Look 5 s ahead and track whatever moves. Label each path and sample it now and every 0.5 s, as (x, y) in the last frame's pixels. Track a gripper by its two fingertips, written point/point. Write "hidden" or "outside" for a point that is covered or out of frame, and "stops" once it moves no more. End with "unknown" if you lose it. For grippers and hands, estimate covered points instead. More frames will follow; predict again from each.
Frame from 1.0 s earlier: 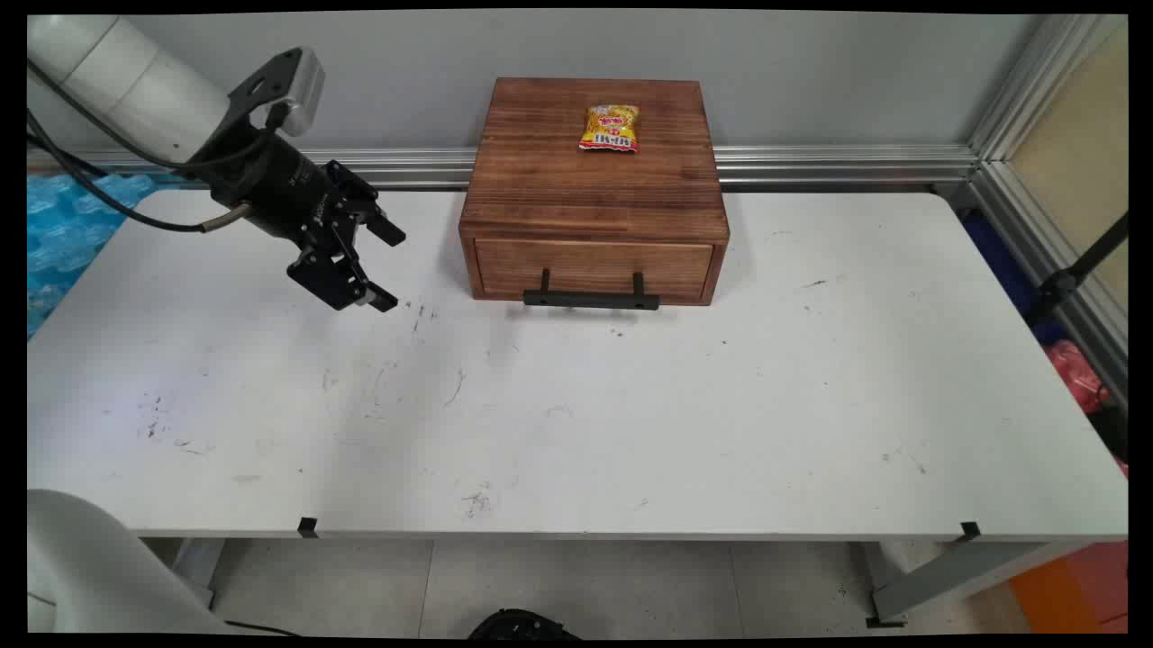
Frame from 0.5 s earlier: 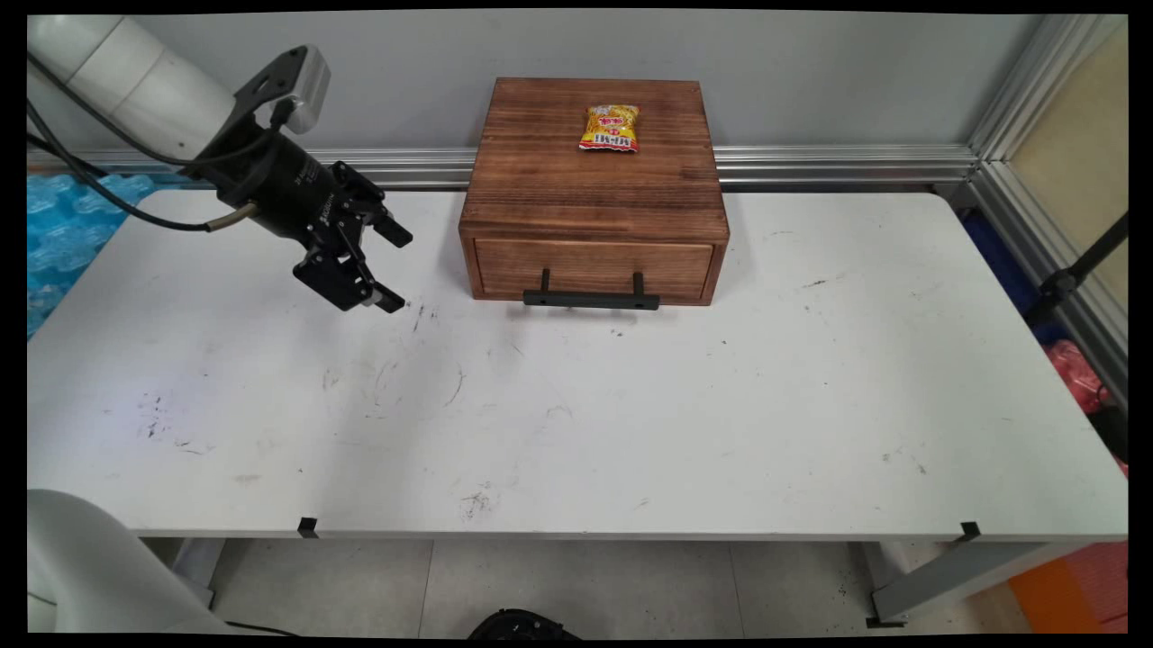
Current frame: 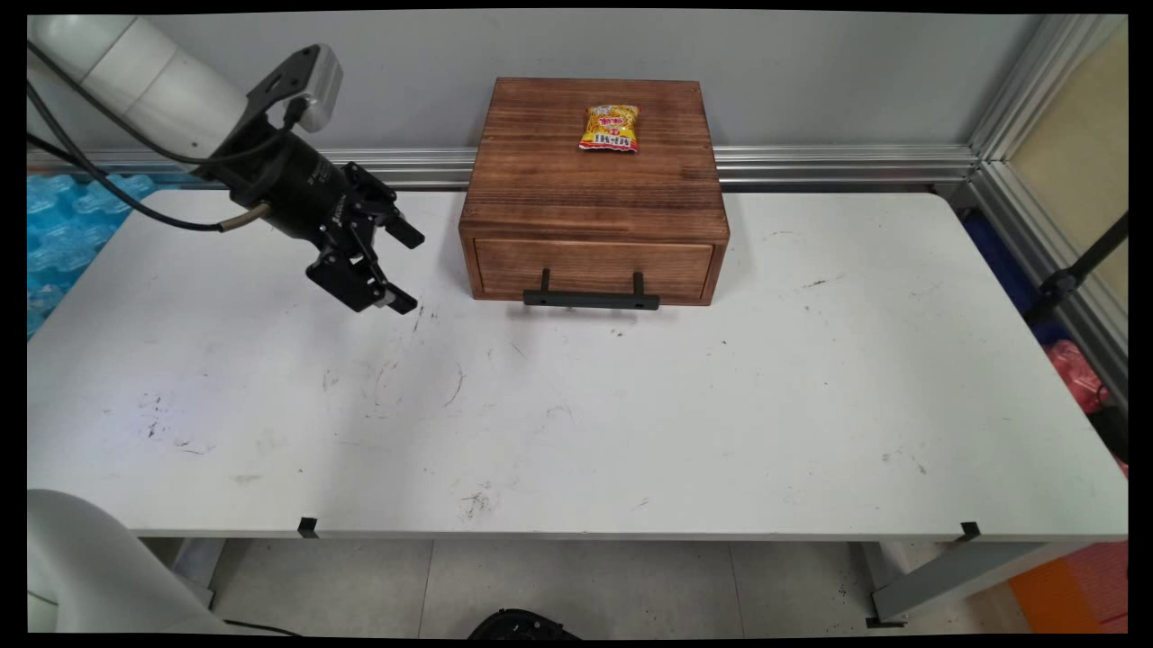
black robot gripper: (422, 241)/(414, 306) (441, 237)/(437, 302) (465, 229)/(464, 295) (491, 227)/(494, 294) (515, 236)/(519, 303) (535, 249)/(538, 317) (552, 260)/(556, 328) (564, 269)/(567, 336) (571, 276)/(572, 342) (574, 281)/(574, 345) (576, 286)/(576, 350)

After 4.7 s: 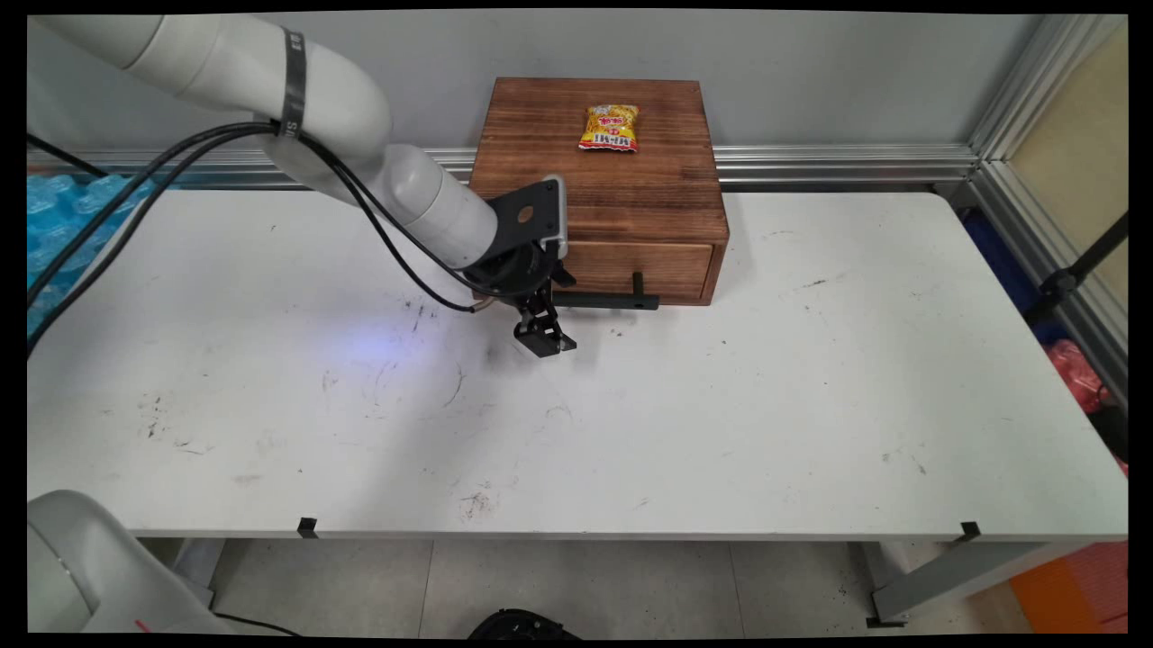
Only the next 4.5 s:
wooden drawer with black handle: (594, 203) (594, 206) (594, 208) (594, 218) (594, 232) (594, 249) (593, 271) (592, 294) (591, 313) (591, 331)
blue rectangular box: hidden hidden hidden hidden hidden (579, 242) (578, 262) (578, 280) (576, 297) (575, 312)
orange and green snack packet: hidden hidden hidden (620, 248) (621, 258) (622, 275) (622, 298) (623, 322) (623, 342) (623, 362)
black robot gripper: (575, 283)/(575, 346) (577, 289)/(578, 354) (580, 296)/(581, 362) (581, 310)/(583, 378) (581, 328)/(582, 399) (578, 351)/(578, 424) (572, 380)/(570, 456) (569, 408)/(563, 488) (566, 432)/(558, 517) (563, 456)/(554, 544)

